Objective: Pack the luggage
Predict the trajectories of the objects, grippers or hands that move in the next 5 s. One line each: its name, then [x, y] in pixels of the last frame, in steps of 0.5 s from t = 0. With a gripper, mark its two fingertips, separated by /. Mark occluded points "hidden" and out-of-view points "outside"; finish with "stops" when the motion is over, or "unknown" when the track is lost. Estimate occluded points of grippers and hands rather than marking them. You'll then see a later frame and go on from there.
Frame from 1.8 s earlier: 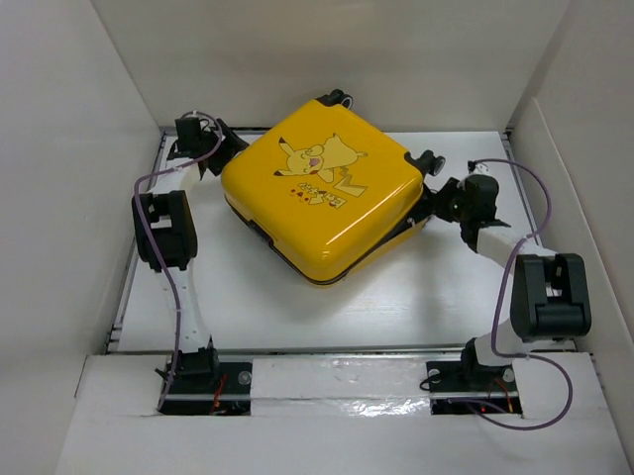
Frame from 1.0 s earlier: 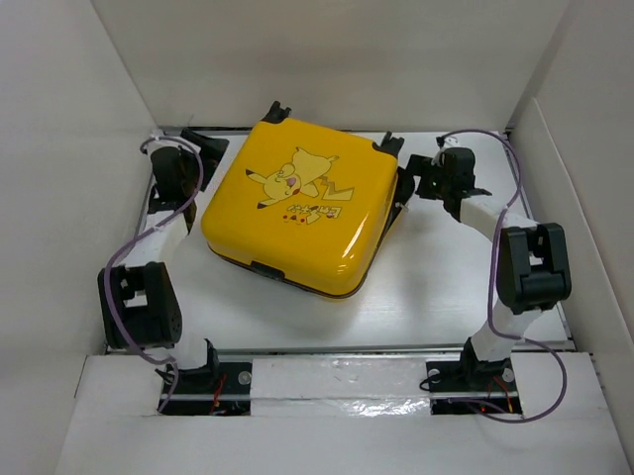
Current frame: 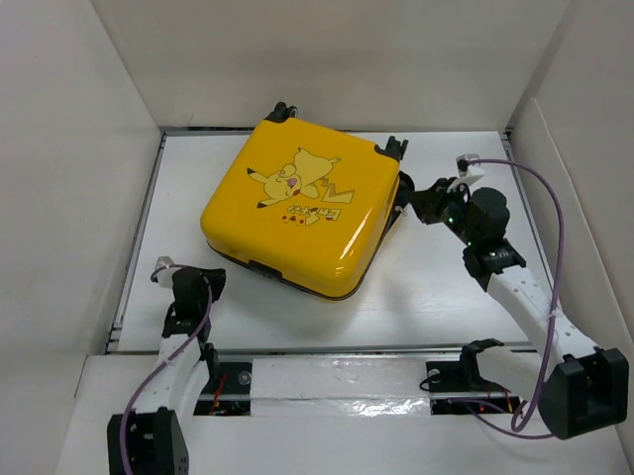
yellow Pikachu suitcase: [304, 207] [304, 207] [306, 203] [308, 198] [310, 194] [311, 195] [311, 195] [312, 196] [316, 196] [327, 191] [332, 187]
robot's left gripper: [219, 270]/[219, 270] [234, 258]/[234, 258] [224, 245]/[224, 245] [223, 213]/[223, 213] [223, 225]/[229, 215] [212, 238]/[214, 236] [224, 253]/[224, 253] [239, 261]/[239, 261] [306, 288]/[306, 288] [335, 277]/[335, 277] [302, 266]/[315, 264]
robot's right gripper: [407, 192]/[409, 192] [391, 216]/[393, 216] [388, 221]/[391, 220] [376, 258]/[378, 257] [362, 282]/[369, 276] [354, 273]/[366, 265] [351, 271]/[359, 265] [355, 268]/[355, 268] [372, 276]/[372, 276] [356, 290]/[356, 290] [342, 284]/[342, 284]

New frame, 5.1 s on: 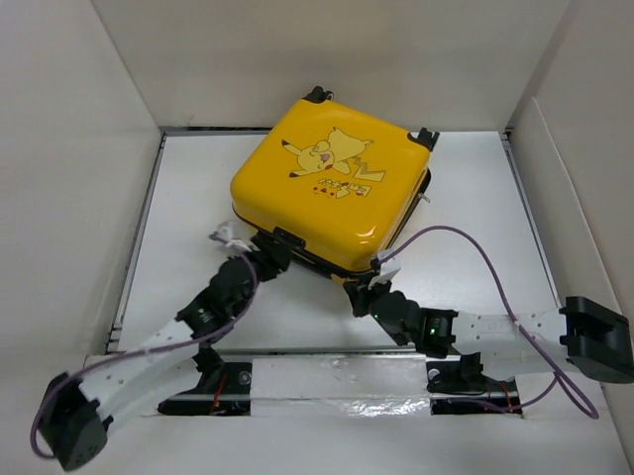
yellow Pikachu suitcase: [332, 187] [331, 189] [330, 190] [357, 207] [365, 219] [365, 224] [362, 223] [339, 206] [336, 199] [356, 192] [361, 191]
robot's left gripper: [275, 248]/[287, 243] [195, 190]/[199, 180] [227, 189]/[231, 180] [265, 219]/[271, 211] [262, 233]/[269, 226] [262, 235]/[269, 229] [263, 237]/[271, 231] [252, 248]/[261, 243] [253, 248]/[261, 243] [292, 251]/[301, 248] [265, 207]/[280, 197]
robot's right gripper: [343, 285]/[343, 285] [339, 288]/[339, 288] [327, 286]/[327, 286] [303, 284]/[303, 284] [268, 297]/[281, 282] [440, 195]/[460, 198] [446, 207]/[467, 219] [397, 163]/[415, 167] [388, 136]/[416, 134] [368, 224]/[368, 224] [370, 290]/[370, 290]

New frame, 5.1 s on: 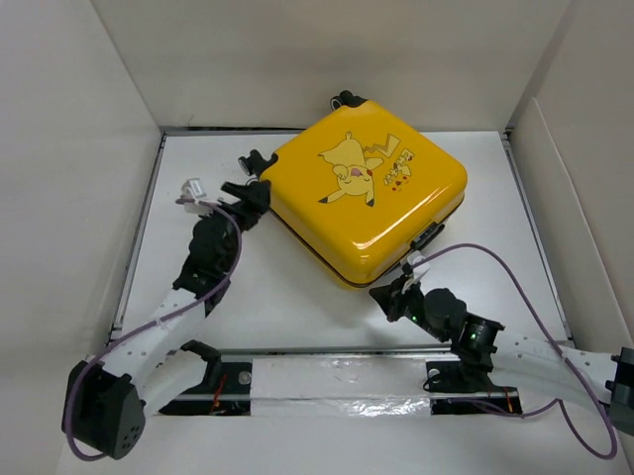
yellow Pikachu suitcase: [361, 191] [361, 191] [361, 191] [361, 190] [361, 189] [361, 190] [361, 190] [361, 190] [367, 185] [380, 186] [379, 199]
robot's left gripper: [249, 197]/[265, 182] [244, 167]/[261, 146] [257, 160]/[263, 149] [248, 137]/[253, 127] [253, 144]/[259, 135] [250, 152]/[258, 140] [224, 165]/[225, 164] [315, 257]/[315, 257] [331, 263]/[331, 263] [313, 259]/[321, 257] [259, 169]/[277, 154]
robot's right gripper: [370, 289]/[370, 289] [370, 289]/[379, 283] [371, 293]/[381, 286] [373, 293]/[384, 286] [373, 296]/[388, 287] [370, 284]/[384, 277] [368, 278]/[375, 275] [371, 276]/[371, 276] [367, 286]/[367, 286] [342, 283]/[342, 283] [336, 299]/[336, 299]

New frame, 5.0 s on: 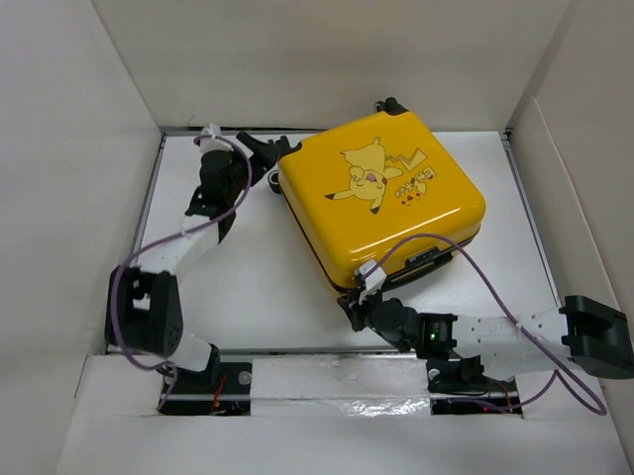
yellow Pikachu suitcase: [379, 200] [379, 200] [380, 200] [367, 199] [351, 198] [342, 200] [352, 208] [363, 216] [385, 201] [394, 196] [392, 203]
robot's left gripper: [260, 164]/[278, 149] [277, 147]/[294, 131] [285, 140]/[292, 132] [248, 163]/[253, 153] [234, 212]/[239, 204] [223, 206]/[229, 196] [234, 204]/[242, 193] [240, 220]/[247, 212] [298, 243]/[307, 239] [317, 232]/[327, 227] [259, 201]/[279, 188]
robot's right gripper: [336, 300]/[336, 300] [336, 300]/[336, 300] [338, 301]/[338, 301] [348, 310]/[348, 310] [405, 270]/[405, 270] [374, 289]/[374, 289] [314, 284]/[314, 284] [275, 289]/[275, 289] [350, 289]/[350, 289] [326, 282]/[326, 282] [334, 297]/[334, 297]

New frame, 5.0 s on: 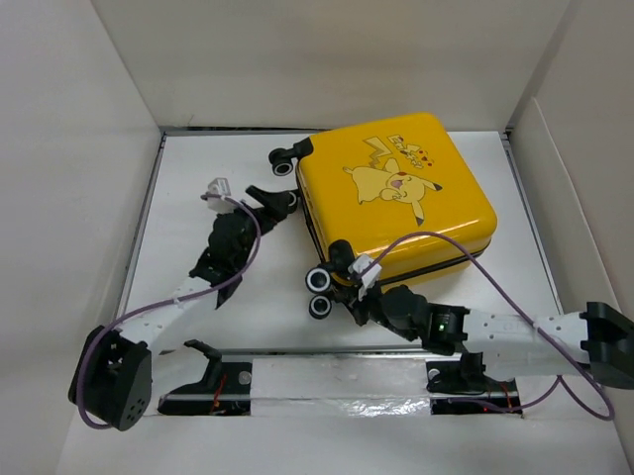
yellow Pikachu suitcase: [392, 203] [392, 203] [392, 203] [391, 201] [389, 195] [364, 196] [333, 187] [340, 188] stops
robot's left gripper: [265, 206]/[284, 193] [257, 177]/[282, 174] [261, 149]/[288, 156] [277, 154]/[295, 162] [272, 157]/[292, 160] [247, 196]/[265, 188] [236, 226]/[254, 218] [250, 232]/[267, 226] [258, 235]/[275, 230] [254, 236]/[274, 231] [244, 233]/[273, 229]
robot's right gripper: [333, 295]/[333, 295] [336, 314]/[336, 314] [349, 315]/[361, 299] [396, 262]/[418, 256] [452, 218]/[488, 226] [434, 181]/[463, 183] [364, 164]/[388, 151] [409, 249]/[409, 249] [391, 274]/[403, 269] [391, 268]/[404, 263] [391, 268]/[404, 263]

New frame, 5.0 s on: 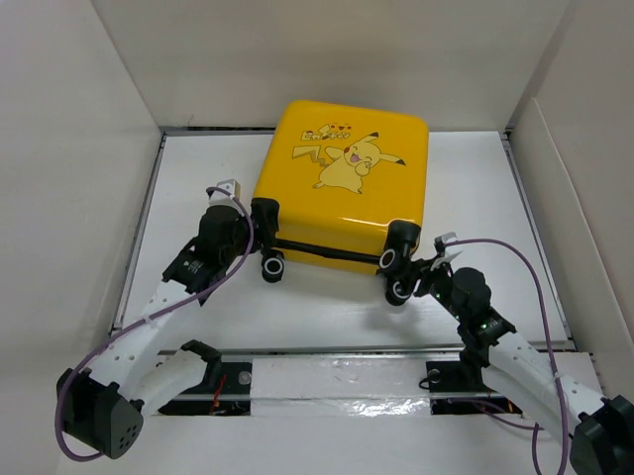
yellow Pikachu suitcase: [342, 188] [341, 188] [341, 188] [341, 188] [341, 187] [339, 185] [347, 187] [355, 188] [371, 188] stops
robot's left gripper: [244, 233]/[272, 228] [241, 239]/[276, 238] [248, 236]/[271, 237] [255, 236]/[269, 236] [258, 237]/[272, 237] [262, 237]/[275, 235] [276, 243]/[287, 241] [290, 248]/[299, 245] [320, 257]/[331, 256] [336, 260]/[349, 259] [336, 260]/[349, 259]
robot's right gripper: [391, 268]/[404, 263] [391, 268]/[404, 263] [389, 269]/[402, 263] [396, 266]/[397, 266] [394, 263]/[402, 260] [381, 271]/[381, 270] [328, 265]/[328, 265] [281, 295]/[281, 295] [347, 269]/[355, 263] [378, 264]/[398, 258] [364, 269]/[381, 259]

